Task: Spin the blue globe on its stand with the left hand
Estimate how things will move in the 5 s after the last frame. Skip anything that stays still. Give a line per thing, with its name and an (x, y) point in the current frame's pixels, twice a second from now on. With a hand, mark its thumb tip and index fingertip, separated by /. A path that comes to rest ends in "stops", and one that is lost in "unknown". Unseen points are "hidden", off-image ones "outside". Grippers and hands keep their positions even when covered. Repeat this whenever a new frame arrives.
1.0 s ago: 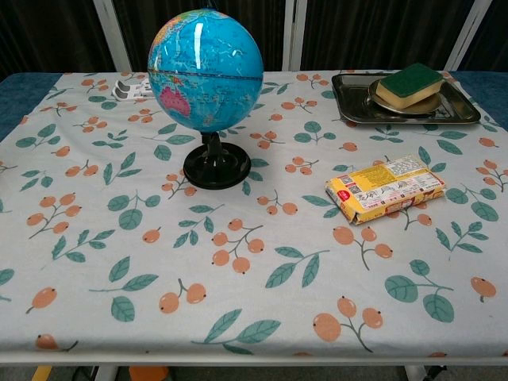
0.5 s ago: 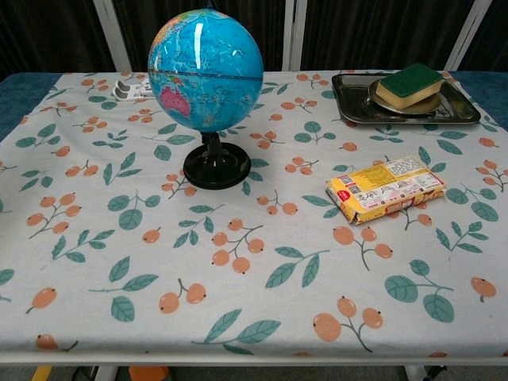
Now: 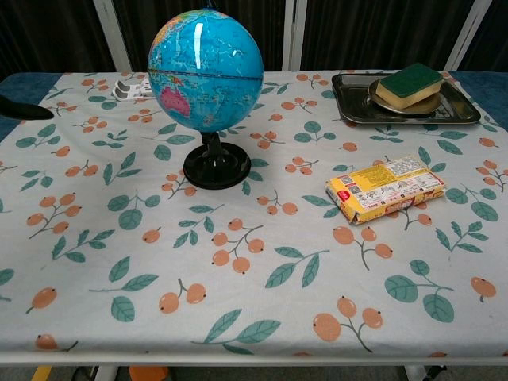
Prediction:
left robot hand: (52, 115)/(99, 0) (136, 127)/(189, 13) (148, 134)/(201, 26) (122, 133)/(169, 30) (97, 116)/(135, 13) (154, 122)/(205, 0) (155, 135)/(209, 26) (133, 134)/(184, 29) (88, 107)/(125, 0) (148, 127)/(202, 14) (140, 133)/(192, 29)

